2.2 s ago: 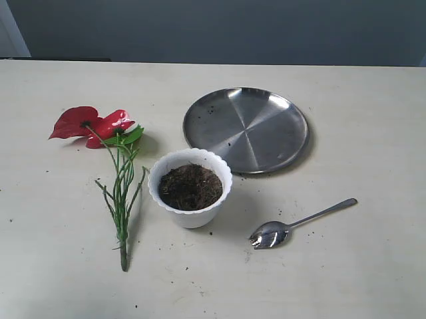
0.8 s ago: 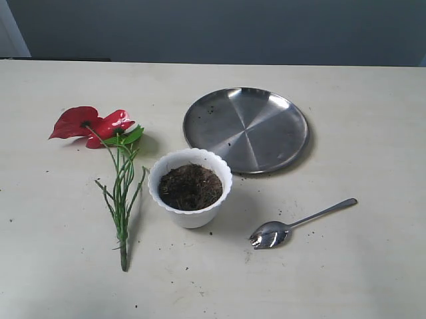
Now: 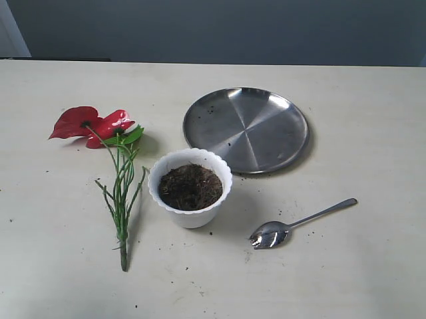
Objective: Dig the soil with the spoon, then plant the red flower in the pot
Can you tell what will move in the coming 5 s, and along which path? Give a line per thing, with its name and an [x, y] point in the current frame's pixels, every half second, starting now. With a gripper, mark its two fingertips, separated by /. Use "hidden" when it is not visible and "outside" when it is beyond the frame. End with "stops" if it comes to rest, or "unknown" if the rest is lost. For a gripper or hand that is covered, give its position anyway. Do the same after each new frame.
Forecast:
robot's right gripper: outside outside [407, 197]/outside [392, 220]/[397, 207] [388, 227]/[393, 212] [387, 231]/[391, 215] outside outside outside [267, 47]/[267, 47] outside

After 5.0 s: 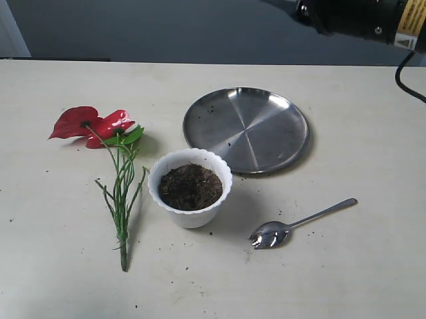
metal spoon: [301, 223] [301, 223] [301, 223] [301, 223] [301, 223] [301, 224] [302, 225] [290, 225] [280, 217] stops
robot's right gripper: outside outside [339, 160]/[339, 160] [316, 203]/[320, 192] [320, 225]/[324, 201] [329, 228]/[329, 204] [330, 226]/[330, 220] [315, 220]/[315, 219] [306, 212]/[306, 211] [278, 222]/[282, 202] [283, 226]/[283, 223]

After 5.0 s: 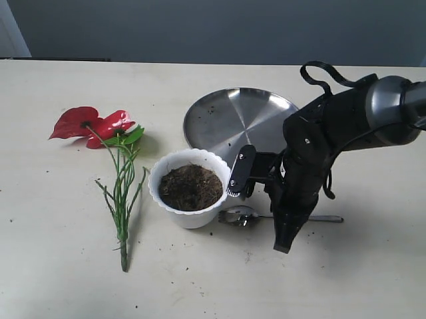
metal spoon: [280, 217] [280, 217] [280, 217] [280, 217] [280, 217] [280, 217] [303, 213] [343, 199] [321, 138] [259, 108] [226, 126]
robot's right gripper: [283, 226]/[283, 223] [284, 230]/[285, 226] [280, 242]/[284, 221] [277, 239]/[282, 218] [269, 219]/[275, 198] [275, 225]/[279, 204] [284, 225]/[285, 223] [332, 197]/[333, 195] [313, 109]/[313, 106] [251, 92]/[249, 90] [220, 136]/[218, 134]

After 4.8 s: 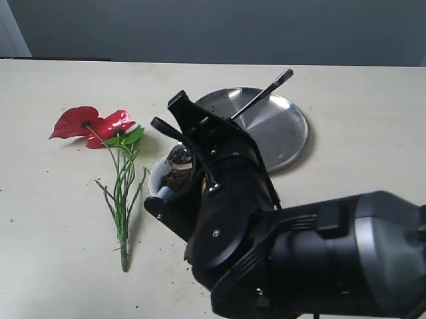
metal spoon: [228, 120] [222, 137] [218, 150] [214, 150] [221, 148] [220, 160] [218, 162] [218, 157] [221, 142] [233, 122] [270, 95]
robot's right gripper: [223, 127]/[221, 126] [218, 146]/[216, 144] [213, 161]/[211, 160] [210, 162]/[208, 161] [213, 164]/[211, 163] [223, 159]/[221, 158] [222, 180]/[220, 178] [225, 159]/[223, 157] [220, 154]/[219, 152] [243, 114]/[243, 112] [273, 85]/[274, 83]

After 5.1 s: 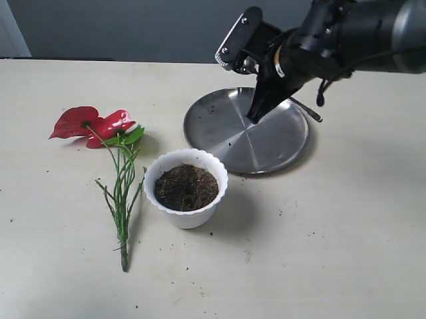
metal spoon: [278, 90] [261, 111] [247, 128] [244, 133] [244, 133] [244, 133] hidden hidden hidden hidden hidden
red flower with green stems: [109, 174] [109, 174] [109, 174] [109, 174] [109, 174] [109, 174] [109, 179] [109, 183] [109, 185] [112, 185] [116, 184]
robot's right gripper: [265, 85]/[266, 83] [251, 130]/[252, 129] [245, 129]/[246, 127] [240, 129]/[251, 113] [133, 74]/[156, 63] [69, 124]/[107, 111] [90, 155]/[126, 145] [88, 179]/[115, 170] [83, 155]/[116, 142] [98, 182]/[130, 168] [105, 173]/[136, 160]

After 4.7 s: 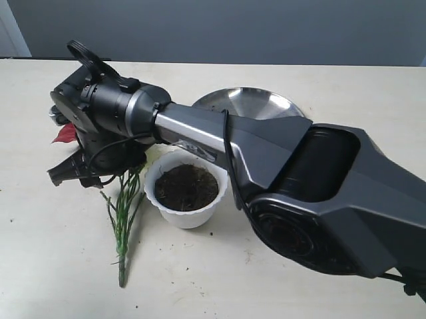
red flower with green stems: [114, 185] [118, 183] [115, 194] [85, 158] [59, 47] [79, 3] [111, 1] [230, 0] [239, 29] [249, 57] [253, 74]
robot's right gripper: [100, 182]/[131, 168] [106, 174]/[137, 161] [120, 186]/[123, 185] [89, 149]/[91, 148] [36, 13]/[38, 13] outside outside outside outside outside [233, 18]/[235, 17]

